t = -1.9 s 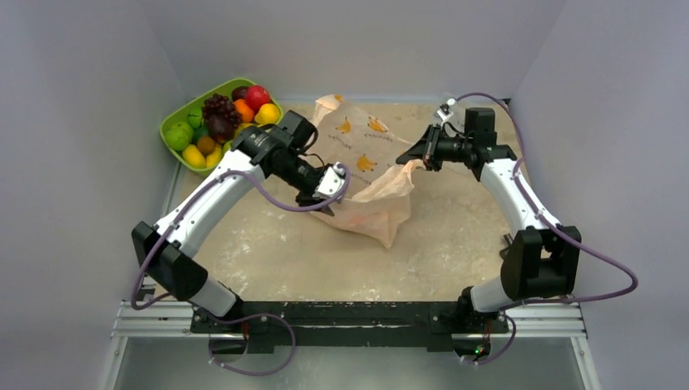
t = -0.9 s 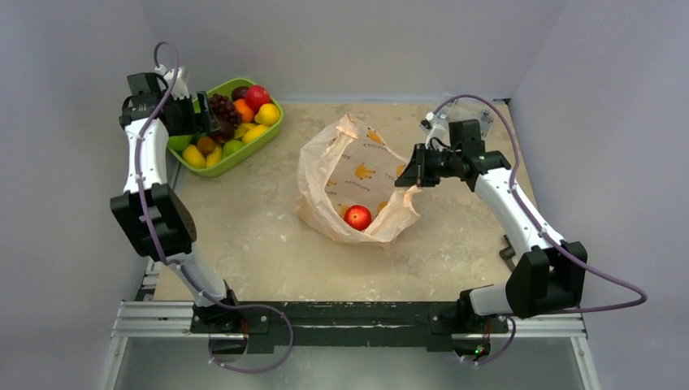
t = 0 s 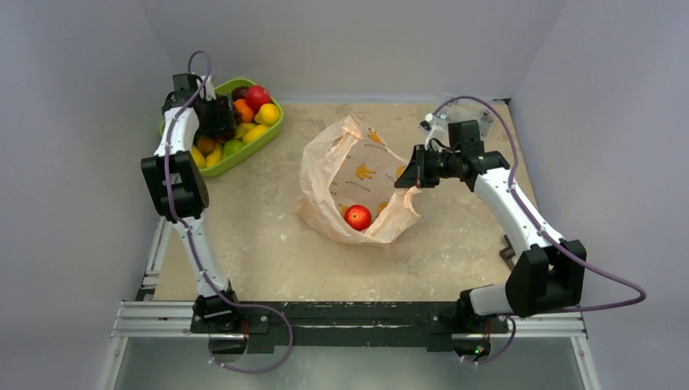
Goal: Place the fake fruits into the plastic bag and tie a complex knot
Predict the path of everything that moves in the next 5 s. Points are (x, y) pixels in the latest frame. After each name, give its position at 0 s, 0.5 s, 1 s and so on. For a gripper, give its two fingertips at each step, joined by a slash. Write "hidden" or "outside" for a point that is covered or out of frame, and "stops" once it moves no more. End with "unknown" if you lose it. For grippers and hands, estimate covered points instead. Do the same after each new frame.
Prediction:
dark maroon fruit: (223, 131) (220, 118) hidden hidden hidden (331, 208) stops
brown kiwi: (206, 144) (206, 144) (206, 144) (206, 144) (206, 144) (206, 144) (206, 144) (206, 144) (206, 144) hidden (308, 116)
robot's left gripper: (214, 132)/(236, 127) (224, 96)/(244, 99) (363, 162)/(361, 194) (339, 185)/(334, 208) (345, 186)/(339, 217) (368, 151)/(373, 187) (200, 102)/(232, 104) (193, 140)/(215, 144) (199, 142)/(219, 148) (202, 142)/(214, 145) (300, 110)/(306, 127)

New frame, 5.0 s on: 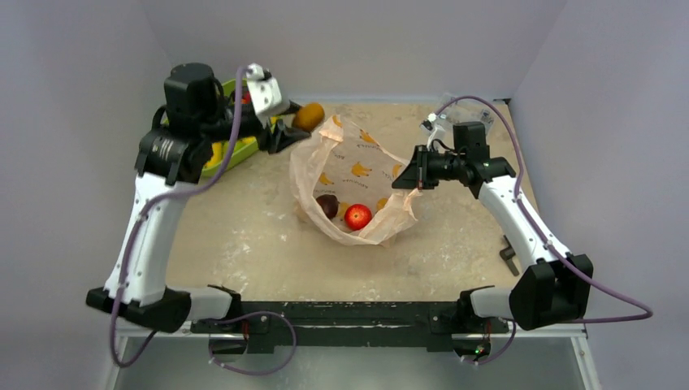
brown kiwi: (308, 116) (369, 198) hidden hidden (340, 224) (340, 224) (341, 218) hidden hidden hidden hidden
robot's left gripper: (303, 112)/(309, 130) (361, 199)/(360, 213) (351, 198)/(347, 226) (355, 166)/(355, 204) (396, 194)/(397, 220) (412, 207)/(412, 207) (394, 174)/(394, 174) (394, 171)/(394, 171) (392, 157)/(393, 160) (279, 100)/(310, 123) (306, 124)/(313, 129)
robot's right gripper: (393, 185)/(393, 185) (392, 184)/(392, 184) (392, 187)/(392, 187) (391, 186)/(391, 186) (389, 182)/(389, 182) (388, 179)/(389, 179) (409, 143)/(423, 127) (393, 186)/(401, 150) (381, 173)/(382, 172) stops

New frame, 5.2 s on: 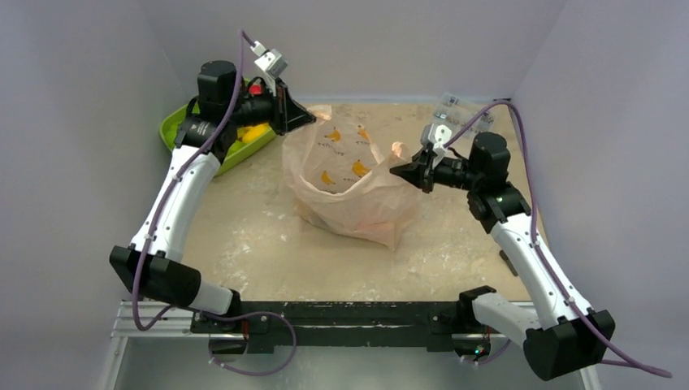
translucent peach plastic bag: (350, 184) (356, 196) (352, 199) (349, 192) (344, 192) (345, 189) (343, 187) (343, 176) (338, 171) (340, 171) (344, 175)
robot's left gripper: (315, 117)/(315, 117) (305, 223)/(305, 223) (292, 257)/(292, 257) (296, 238)/(296, 238) (287, 202)/(290, 220) (325, 116)/(331, 153) (374, 143)/(376, 153) (365, 105)/(365, 105) (370, 94)/(370, 94) (356, 96)/(356, 96) (334, 93)/(347, 114)
robot's right gripper: (391, 168)/(391, 168) (400, 177)/(400, 177) (399, 208)/(399, 208) (399, 191)/(399, 191) (386, 181)/(386, 181) (375, 162)/(375, 162) (369, 167)/(369, 167) (369, 161)/(381, 141) (345, 127)/(366, 118) (349, 145)/(349, 145) (358, 162)/(358, 162)

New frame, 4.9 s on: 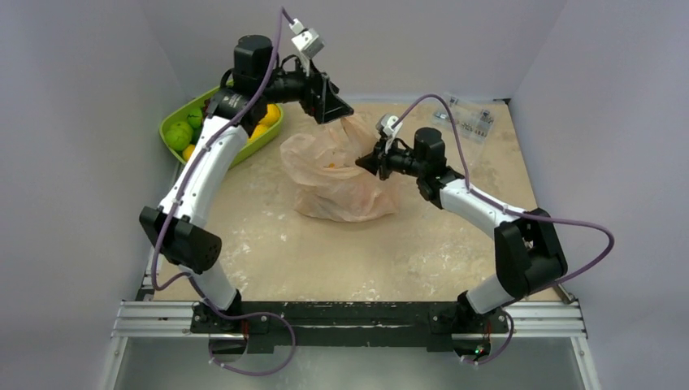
translucent peach plastic bag: (342, 175) (354, 178) (351, 181) (346, 181) (349, 182) (352, 185) (352, 192) (351, 194) (351, 194) (348, 192) (354, 195)
robot's left gripper: (339, 91)/(352, 109) (317, 189)/(317, 192) (317, 141)/(320, 162) (333, 158)/(336, 166) (343, 162)/(343, 162) (356, 175)/(356, 175) (323, 153)/(335, 167) (344, 128)/(359, 134) (345, 130)/(345, 130) (344, 134)/(344, 134) (318, 142)/(324, 179)
robot's right gripper: (357, 162)/(357, 162) (360, 157)/(360, 157) (356, 158)/(356, 158) (353, 153)/(353, 153) (350, 167)/(355, 154) (342, 157)/(350, 152) (346, 162)/(346, 162) (344, 165)/(344, 165) (343, 167)/(343, 167) (340, 169)/(340, 169) (348, 179)/(348, 179)

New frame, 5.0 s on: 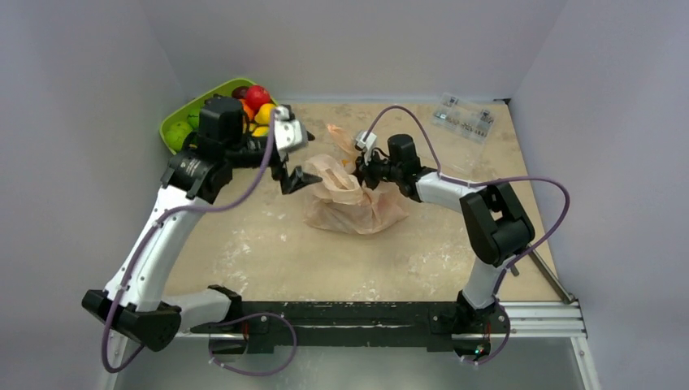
translucent peach plastic bag: (354, 195) (356, 198) (356, 193) (355, 188) (356, 194) (356, 192) (354, 187) (360, 180) stops
robot's left gripper: (316, 140)/(324, 177) (370, 180)/(356, 208) (338, 149)/(338, 149) (322, 182)/(322, 209) (363, 145)/(353, 177) (352, 161)/(347, 175) (338, 136)/(338, 136) (335, 192)/(335, 192) (344, 153)/(344, 153) (346, 145)/(346, 145) (323, 135)/(337, 157)
robot's right gripper: (348, 179)/(348, 179) (347, 183)/(347, 183) (352, 176)/(352, 176) (354, 173)/(354, 173) (348, 172)/(348, 172) (347, 173)/(347, 173) (348, 155)/(348, 155) (357, 161)/(370, 149) (363, 135)/(375, 111) (342, 173)/(346, 142) (328, 158)/(328, 158)

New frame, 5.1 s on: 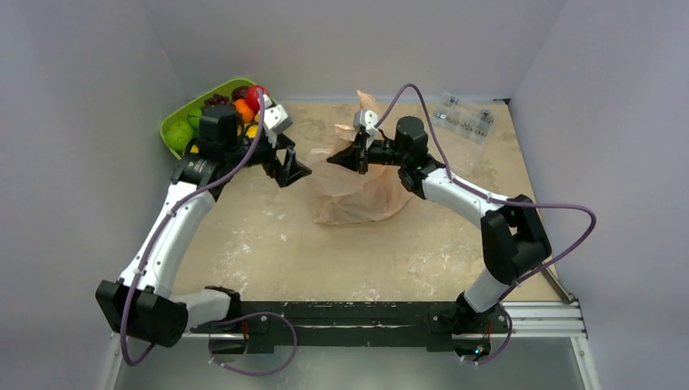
translucent peach plastic bag: (362, 184) (363, 186) (364, 187) (365, 186) (364, 182) (359, 183) (354, 188) (354, 191) stops
robot's left gripper: (297, 146)/(312, 170) (336, 188)/(336, 188) (313, 138)/(324, 173) (344, 169)/(344, 169) (348, 154)/(348, 154) (349, 145)/(349, 145) (323, 139)/(331, 150) (314, 174)/(315, 179) (333, 189)/(333, 189) (307, 182)/(313, 191) (333, 191)/(336, 197)
robot's right gripper: (327, 159)/(327, 159) (326, 163)/(326, 163) (329, 170)/(329, 170) (328, 179)/(328, 177) (348, 179)/(359, 154) (323, 169)/(338, 154) (330, 180)/(330, 180) (326, 186)/(326, 186) (324, 185)/(328, 180) (329, 179)/(329, 179) (329, 178)/(329, 178)

